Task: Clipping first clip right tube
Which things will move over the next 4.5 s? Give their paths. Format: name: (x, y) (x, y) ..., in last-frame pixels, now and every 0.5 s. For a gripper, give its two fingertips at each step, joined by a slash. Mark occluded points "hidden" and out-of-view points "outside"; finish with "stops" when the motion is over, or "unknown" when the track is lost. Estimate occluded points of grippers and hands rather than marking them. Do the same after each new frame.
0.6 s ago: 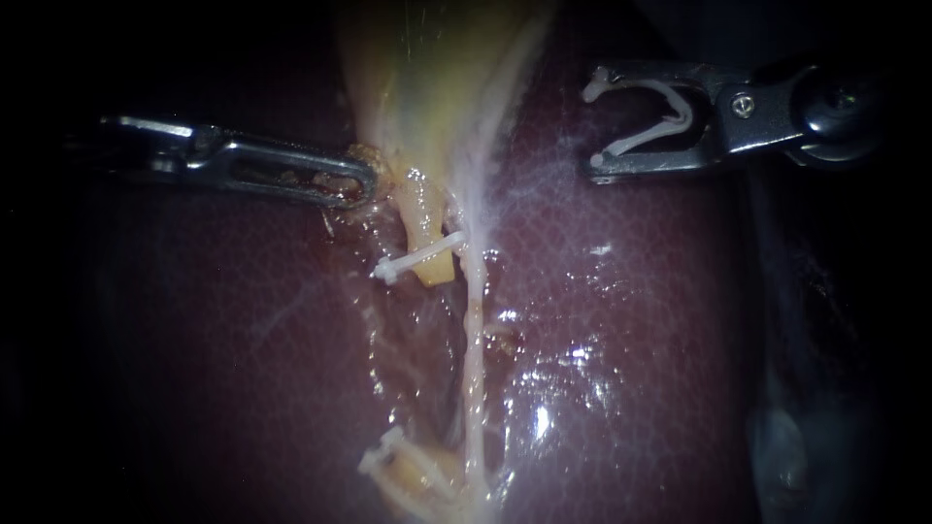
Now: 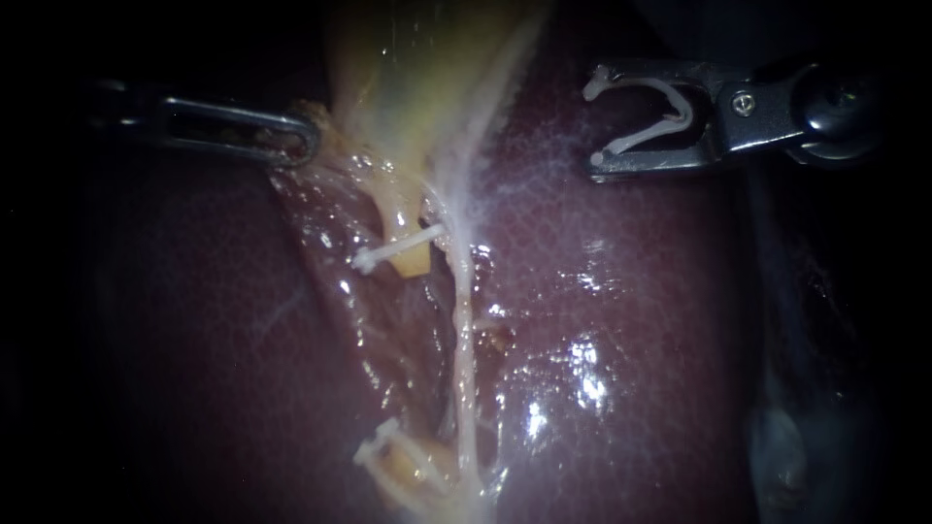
white surgical clip: (641, 115) (612, 178) (583, 240) (555, 303) (520, 347) (485, 392) (465, 416) (455, 443) (451, 434) (450, 431)
thin pale pink tube: (465, 357) (462, 355) (459, 354) (456, 352) (454, 351) (451, 351) (445, 357) stops
left gripper: (319, 137)/(315, 150) (313, 133)/(309, 147) (307, 130)/(303, 144) (301, 127)/(297, 141) stops
right gripper: (594, 70)/(590, 172) (567, 135)/(561, 232) (541, 201)/(532, 293) (514, 266)/(502, 354) (478, 320)/(470, 394) (443, 374)/(438, 435) (421, 397)/(417, 470) (405, 426)/(407, 497) (395, 440)/(397, 477) (392, 444)/(393, 466)

